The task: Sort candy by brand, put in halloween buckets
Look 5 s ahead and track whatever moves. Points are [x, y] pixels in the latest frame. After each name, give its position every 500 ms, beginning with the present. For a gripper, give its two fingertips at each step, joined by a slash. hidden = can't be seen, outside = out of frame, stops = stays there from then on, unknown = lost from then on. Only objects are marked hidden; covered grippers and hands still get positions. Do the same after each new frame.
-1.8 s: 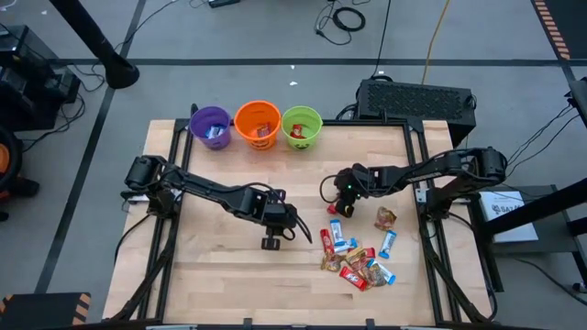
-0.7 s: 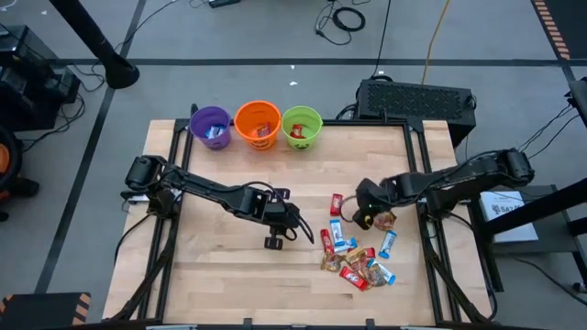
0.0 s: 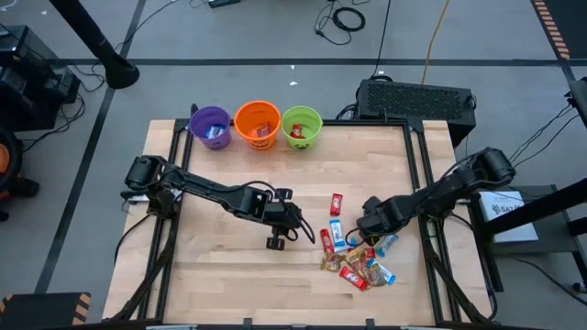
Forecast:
brown wrapped candy: hidden hidden hidden hidden [275, 105] [265, 124] [262, 131] stops
robot's left gripper: [294, 219]/[293, 226] [294, 219]/[292, 226] [282, 204]/[282, 212] [271, 201]/[271, 209] [269, 196]/[269, 204] [265, 196]/[266, 204] [271, 197]/[272, 205] [298, 215]/[297, 222] [307, 214]/[307, 222] [300, 221]/[300, 228] [298, 223]/[298, 230]
robot's right gripper: [378, 227]/[384, 223] [359, 221]/[360, 219] [322, 218]/[321, 217] [308, 185]/[308, 184] [277, 113]/[277, 112] [261, 120]/[264, 114] [316, 150]/[318, 137] [331, 216]/[332, 205] [328, 241]/[329, 233] [324, 239]/[328, 229] [318, 247]/[322, 237]

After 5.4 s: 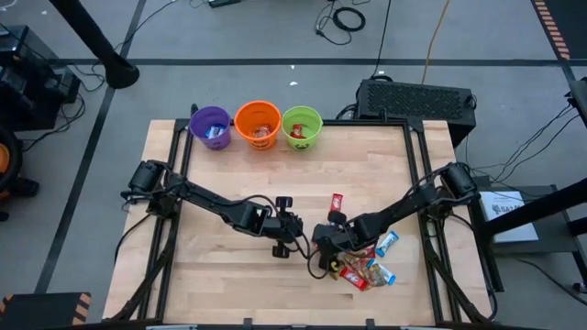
red candy bar: hidden [312, 230] [310, 212] [309, 212] [310, 224] [308, 203] [307, 153] [305, 115] [305, 129] stops
robot's left gripper: [298, 223]/[298, 230] [284, 212]/[284, 219] [264, 198]/[266, 205] [271, 199]/[272, 207] [272, 204]/[273, 213] [272, 202]/[274, 210] [273, 197]/[275, 205] [273, 195]/[275, 203] [274, 195]/[275, 203] [285, 200]/[286, 207] [290, 210]/[291, 217]
robot's right gripper: [319, 245]/[320, 240] [312, 240]/[313, 236] [312, 211]/[312, 207] [312, 224]/[310, 220] [312, 224]/[310, 221] [310, 205]/[310, 201] [309, 128]/[310, 125] [304, 117]/[307, 112] [333, 171]/[336, 157] [344, 233]/[343, 221] [339, 244]/[338, 237]

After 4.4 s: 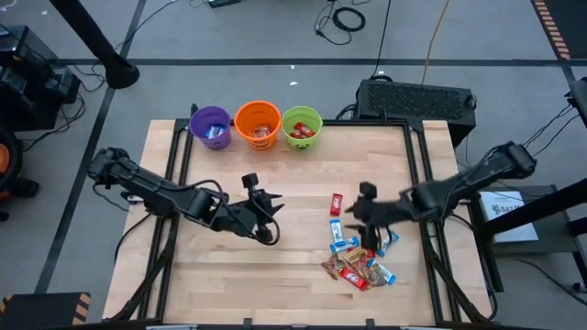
robot's left gripper: [282, 196]/[284, 204] [289, 207]/[291, 214] [291, 213]/[292, 220] [292, 212]/[293, 220] [292, 210]/[293, 217] [292, 210]/[293, 217] [293, 209]/[294, 217] [299, 215]/[300, 222] stops
robot's right gripper: [344, 226]/[344, 213] [339, 244]/[338, 236] [341, 239]/[342, 231] [339, 236]/[342, 229] [336, 235]/[340, 230] [336, 235]/[336, 235] [330, 235]/[330, 235] [339, 246]/[340, 242] [337, 248]/[339, 237] [341, 244]/[341, 241] [341, 244]/[341, 244]

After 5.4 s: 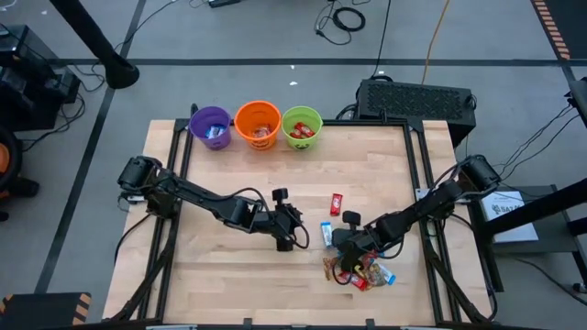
blue and white candy bar: [327, 235] [318, 231] [304, 231] [301, 225] [301, 225] [301, 226] [301, 226] [301, 227] [302, 221] [304, 204] [305, 182]
robot's left gripper: [302, 215]/[303, 222] [299, 214]/[300, 221] [296, 232]/[296, 239] [294, 222]/[293, 237] [300, 218]/[299, 226] [302, 222]/[301, 227] [302, 223]/[302, 226] [302, 224]/[302, 227] [302, 223]/[302, 226] [304, 193]/[307, 197] [309, 182]/[312, 186]
robot's right gripper: [335, 245]/[335, 245] [326, 241]/[326, 241] [313, 241]/[313, 241] [310, 235]/[310, 235] [310, 237]/[310, 237] [310, 237]/[310, 237] [310, 236]/[310, 236] [312, 238]/[311, 234] [328, 223]/[330, 208] [346, 215]/[349, 201] [352, 228]/[354, 214]

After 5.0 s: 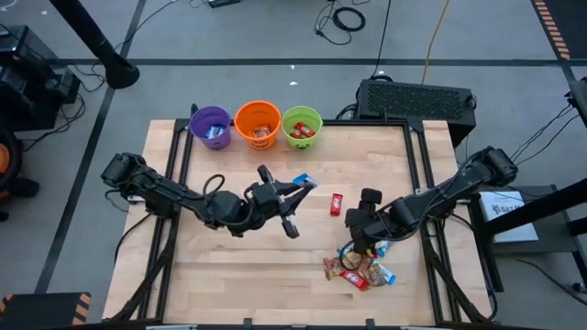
blue and white candy bar: [305, 182] [305, 185] [297, 182] [280, 176] [295, 177] hidden hidden hidden hidden [214, 133] [215, 131]
robot's left gripper: [309, 182]/[312, 186] [309, 182]/[312, 186] [303, 177]/[306, 182] [271, 165]/[275, 168] [305, 186]/[307, 191] [255, 122]/[257, 125] [228, 117]/[231, 120] [208, 116]/[211, 118] [206, 116]/[213, 121] [216, 112]/[225, 119] [259, 170]/[263, 179]
robot's right gripper: [352, 228]/[354, 214] [351, 234]/[353, 220] [351, 234]/[352, 220] [351, 234]/[352, 220] [351, 234]/[352, 220] [351, 234]/[352, 220] [346, 236]/[347, 222] stops

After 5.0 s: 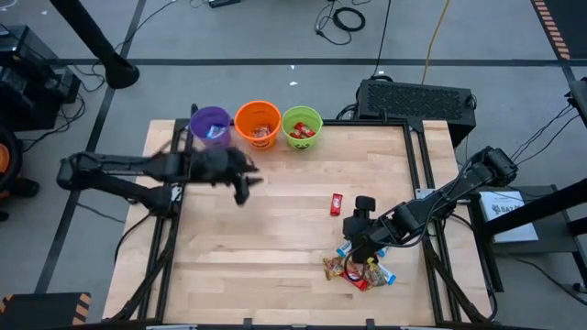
brown wrapped candy: [333, 268] [333, 268] [333, 268] [333, 268] [333, 267] [332, 266] [330, 268] [329, 267] [328, 248] [326, 225] [332, 227]
robot's left gripper: [259, 170]/[263, 179] [288, 228]/[287, 241] [286, 243]/[285, 256] [286, 241]/[285, 254] [286, 239]/[286, 252] [286, 239]/[286, 252] [286, 238]/[286, 251] [286, 237]/[286, 249] [286, 237]/[286, 249] [287, 237]/[287, 249] [291, 240]/[291, 253]
robot's right gripper: [345, 237]/[346, 223] [345, 261]/[345, 248] [337, 281]/[336, 272] [342, 283]/[341, 275] [341, 280]/[340, 268] [337, 280]/[336, 270] [341, 278]/[339, 264] [337, 273]/[336, 260] [335, 267]/[335, 266] [334, 227]/[334, 227] [340, 223]/[340, 223]

